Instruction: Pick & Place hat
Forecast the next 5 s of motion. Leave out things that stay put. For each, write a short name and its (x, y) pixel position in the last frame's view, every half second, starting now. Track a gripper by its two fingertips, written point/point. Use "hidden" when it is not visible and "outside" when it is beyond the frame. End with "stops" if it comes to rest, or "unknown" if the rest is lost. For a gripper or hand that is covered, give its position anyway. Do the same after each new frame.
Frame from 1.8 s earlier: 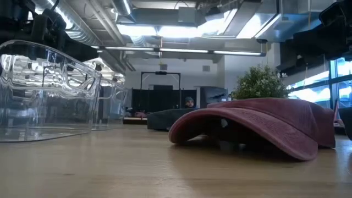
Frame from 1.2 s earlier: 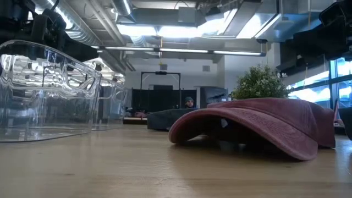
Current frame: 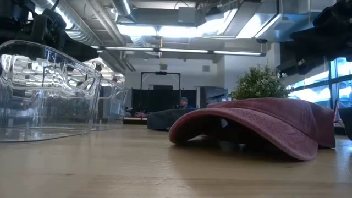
blue baseball cap: (177, 120) (177, 120) (177, 120) (177, 120) (177, 120) (177, 120) (177, 120) (177, 120) (176, 120) (176, 120) (175, 102)
robot's left gripper: (99, 56)/(97, 53) (99, 55)/(99, 51) (99, 56)/(99, 52) (99, 60)/(100, 51) (103, 54)/(104, 45) (115, 45)/(116, 36) (156, 60)/(159, 55) (173, 108)/(176, 107) (169, 126)/(172, 127) (170, 126)/(171, 126) (174, 89)/(174, 89)
robot's right gripper: (287, 38)/(282, 45) (275, 45)/(274, 53) (273, 50)/(273, 57) (274, 56)/(275, 61) (278, 60)/(280, 66) (277, 58)/(279, 63) (277, 58)/(279, 63) (277, 59)/(279, 65) stops

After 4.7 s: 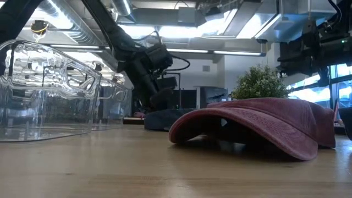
blue baseball cap: (174, 120) (176, 80) (157, 17) (60, 26) (23, 52) (18, 67) (7, 73) (5, 85) stops
robot's left gripper: (170, 123)/(170, 123) (173, 53)/(174, 52) outside outside outside outside outside outside outside outside (6, 19)/(22, 10)

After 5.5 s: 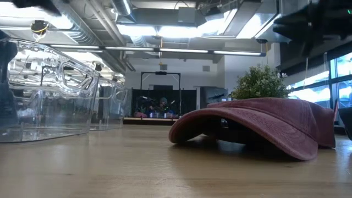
maroon baseball cap: (256, 126) (256, 126) (255, 126) (253, 126) (252, 125) (252, 125) (246, 123) (220, 111) (193, 98) (171, 68) (172, 62)
robot's left gripper: (64, 16)/(70, 5) (122, 6)/outside (148, 39)/(151, 30) (155, 53)/(158, 44) (161, 48)/(164, 39) (162, 48)/(164, 39) (162, 48)/(165, 39) (168, 41)/(172, 31) (169, 40)/(174, 27) (170, 35)/(171, 22) (169, 34)/(169, 20)
robot's right gripper: (272, 22)/(271, 28) (266, 45)/(267, 53) (308, 74)/(305, 84) (316, 105)/(305, 108) (295, 68)/(285, 75) (305, 82)/(283, 90) (293, 117)/(284, 115) (247, 88)/(246, 87) (206, 59)/(206, 59) (186, 28)/(186, 28) (184, 21)/(183, 21)

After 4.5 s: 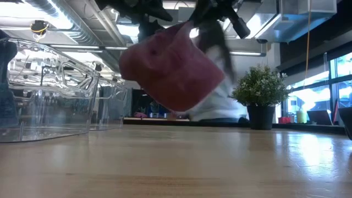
maroon baseball cap: (171, 68) (172, 62) (172, 63) (171, 65) (171, 67) (129, 61) (87, 54) (70, 60) (63, 63) (48, 70) (41, 79)
robot's left gripper: (170, 35)/(171, 22) (169, 34)/(169, 20) (166, 37)/(166, 27) (164, 34)/(164, 32) (164, 36)/(164, 34) (145, 19)/(146, 17) (103, 19)/(104, 18) (83, 43)/(85, 42) (82, 37)/(83, 35) (67, 44)/(69, 43) (60, 50)/(62, 49)
robot's right gripper: (186, 28)/(186, 28) (184, 21)/(183, 21) (183, 21)/(183, 21) (184, 22)/(182, 19) (184, 23)/(182, 16) (196, 39)/(194, 33) (206, 58)/(205, 55) (205, 60)/(204, 57) stops

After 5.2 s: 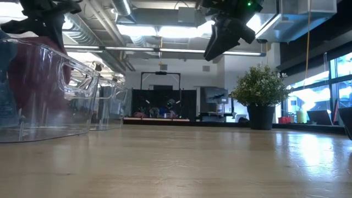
robot's left gripper: (60, 51)/(63, 51) (61, 54)/(65, 53) (61, 48)/(70, 46) (70, 27)/(77, 24) (119, 14)/(123, 6) (150, 27)/(154, 19) (153, 26)/(156, 18) stops
robot's right gripper: (205, 60)/(204, 58) (204, 61)/(204, 58) (203, 61)/(203, 59) (202, 42)/(203, 46) (253, 56)/(252, 61) outside outside outside outside outside outside

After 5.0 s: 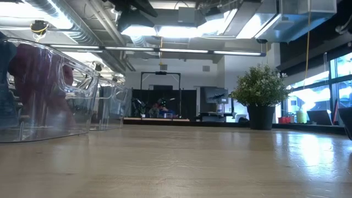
dark navy baseball cap: (348, 122) (343, 123) (309, 103) (238, 58) (192, 23) (186, 21) (182, 20) (157, 17) (127, 12) (92, 11) (52, 18)
robot's left gripper: (154, 25)/(157, 17) (154, 25)/(157, 17) (154, 25)/(157, 17) (154, 18)/outside (162, 6)/outside (162, 6)/outside (164, 2)/outside outside outside outside outside
robot's right gripper: outside outside (313, 80)/(313, 80) (234, 34)/(234, 34) (196, 3)/(197, 3) outside outside (184, 1)/(185, 3) outside (211, 14)/(220, 15) (209, 16)/(219, 18)

